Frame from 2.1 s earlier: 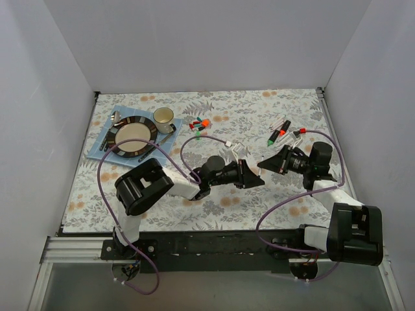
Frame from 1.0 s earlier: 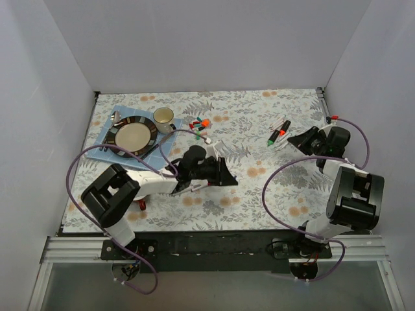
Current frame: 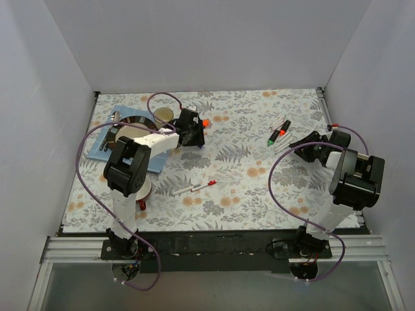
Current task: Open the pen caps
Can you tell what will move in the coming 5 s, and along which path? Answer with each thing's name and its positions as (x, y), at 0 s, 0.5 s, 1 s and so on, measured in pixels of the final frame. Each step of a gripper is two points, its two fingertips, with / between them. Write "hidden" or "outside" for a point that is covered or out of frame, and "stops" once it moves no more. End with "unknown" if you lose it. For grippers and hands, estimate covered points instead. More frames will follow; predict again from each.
white pen body with red tip: (202, 187) (202, 187) (202, 187) (202, 187) hidden hidden (237, 169) (251, 160) (257, 155) stops
red pen cap: (212, 183) (212, 183) (212, 183) (212, 183) hidden hidden (246, 177) (253, 171) (256, 167) hidden hidden
robot's left gripper: (195, 143)/(203, 142) (188, 130)/(207, 130) (164, 143)/(187, 146) (139, 143)/(164, 142) (133, 143)/(158, 142) (134, 143)/(159, 142) (173, 157)/(190, 160) (217, 184)/(229, 185) (249, 171)/(259, 171) (258, 167)/(264, 167) (261, 169)/(263, 169)
robot's right gripper: (290, 145)/(294, 151) (283, 138)/(288, 140) (229, 172)/(228, 156) (212, 193)/(206, 182) (206, 194)/(203, 188) (210, 194)/(210, 194) (232, 175)/(232, 175) (253, 161)/(253, 161) (256, 155)/(256, 155) stops

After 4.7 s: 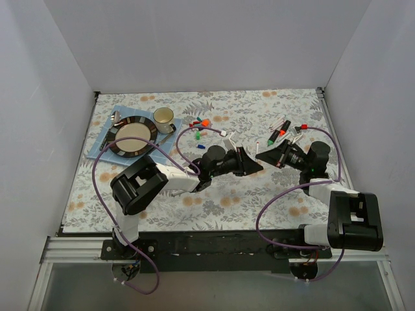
white pen body with red tip: (257, 154) (262, 158) (265, 164) (268, 169) (280, 147) (283, 132) (263, 157) (255, 173) (254, 178) (253, 178) (252, 175)
red pen cap: hidden hidden hidden (264, 180) hidden hidden (259, 168) (253, 182) (252, 186) (252, 187) (252, 184)
robot's left gripper: (261, 168)/(263, 168) (264, 171)/(266, 172) (266, 179)/(268, 179) (267, 188)/(269, 188) (258, 248)/(258, 248) (251, 245)/(251, 246) (238, 191)/(253, 210) (248, 175)/(263, 196) (256, 181)/(259, 189) (259, 187)/(261, 194) (259, 188)/(259, 191)
robot's right gripper: (256, 155)/(256, 155) (255, 156)/(257, 156) (259, 160)/(259, 160) (263, 167)/(263, 167) (283, 131)/(283, 131) (280, 132)/(280, 132) (253, 157)/(253, 157) (248, 176)/(248, 176) (247, 181)/(247, 181) (246, 179)/(246, 179) (245, 178)/(245, 178)

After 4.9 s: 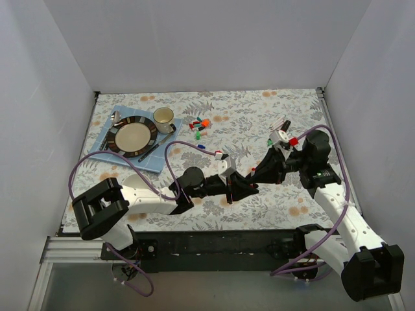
white pen body with red tip: (253, 177) (249, 166) (249, 155) (256, 140) (269, 108) hidden (281, 150) (284, 152) stops
red pen cap: (252, 186) (249, 177) (249, 167) (248, 179) (237, 219) (232, 211) (220, 178) hidden hidden hidden (201, 152)
robot's left gripper: (259, 188)/(259, 190) (257, 183)/(257, 186) (258, 171)/(259, 174) (262, 173)/(262, 175) (236, 239)/(236, 241) (238, 226)/(239, 228) (218, 169)/(220, 169) (199, 158)/(202, 158) (194, 150)/(201, 148) (187, 147)/(203, 145) (158, 138)/(181, 142)
robot's right gripper: (246, 179)/(246, 179) (242, 168)/(242, 168) (242, 154)/(242, 154) (245, 154)/(245, 154) (265, 95)/(265, 95) (263, 126)/(263, 126) (286, 145)/(286, 145) (284, 158)/(284, 158) (285, 151)/(289, 156) (272, 143)/(276, 143) (220, 200)/(214, 187)

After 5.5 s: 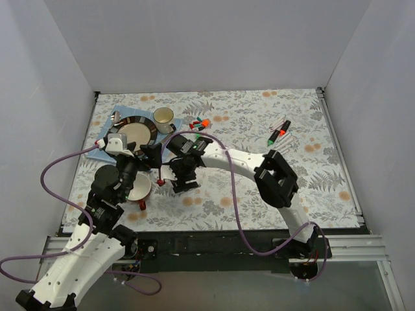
white pen body with grey tip: (184, 190) (184, 190) (209, 190) (233, 166) (251, 157) (255, 155) (258, 156) (265, 157) (279, 159) (294, 160) (286, 156)
grey pen cap: (196, 187) (196, 187) (223, 190) (241, 176) (251, 171) (254, 167) (256, 168) (257, 169) hidden hidden hidden
robot's left gripper: (136, 142)/(161, 143) (131, 143)/(157, 142) (142, 143)/(166, 146) (190, 166)/(202, 173) (231, 175)/(243, 181) (257, 170)/(260, 171) (262, 175)/(263, 176) (259, 187)/(261, 188) (241, 220)/(243, 221) (210, 164)/(212, 163) (199, 152)/(201, 151)
robot's right gripper: (184, 192)/(176, 178) (186, 198)/(184, 194) (205, 195)/(205, 195) (235, 159)/(235, 159) (253, 154)/(253, 154) (254, 152)/(254, 152) (252, 156)/(254, 155) (256, 151)/(256, 151) (277, 132)/(278, 132) (295, 155)/(295, 156) (285, 152)/(292, 160)

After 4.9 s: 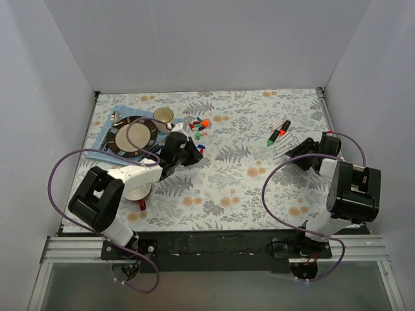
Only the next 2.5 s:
robot's left gripper: (199, 156)/(202, 155) (197, 144)/(199, 143) (191, 139)/(201, 138) (177, 128)/(199, 127) (154, 140)/(175, 143) (149, 142)/(170, 146)
robot's right gripper: (287, 153)/(293, 160) (288, 143)/(296, 151) (285, 144)/(293, 151) (280, 151)/(294, 148) (310, 137)/(338, 132) (321, 138)/(352, 136)

